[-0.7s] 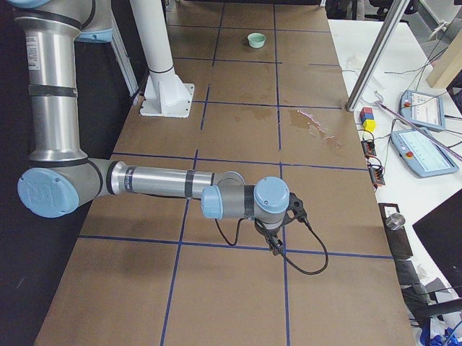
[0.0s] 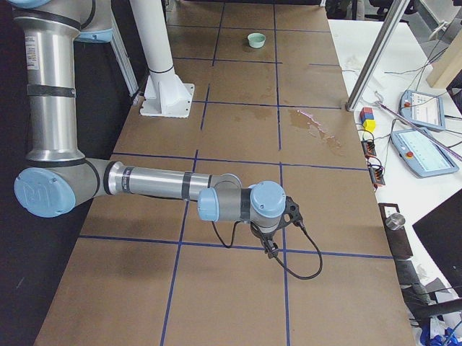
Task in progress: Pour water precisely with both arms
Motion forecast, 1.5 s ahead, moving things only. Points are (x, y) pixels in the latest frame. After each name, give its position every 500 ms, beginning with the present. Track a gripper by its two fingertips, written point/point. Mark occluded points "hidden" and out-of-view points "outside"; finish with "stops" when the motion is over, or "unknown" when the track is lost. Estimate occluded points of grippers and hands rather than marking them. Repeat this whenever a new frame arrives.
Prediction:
robot's right gripper: (254, 228)/(265, 252) (251, 214)/(261, 239) (245, 215)/(253, 240) (244, 219)/(251, 244)

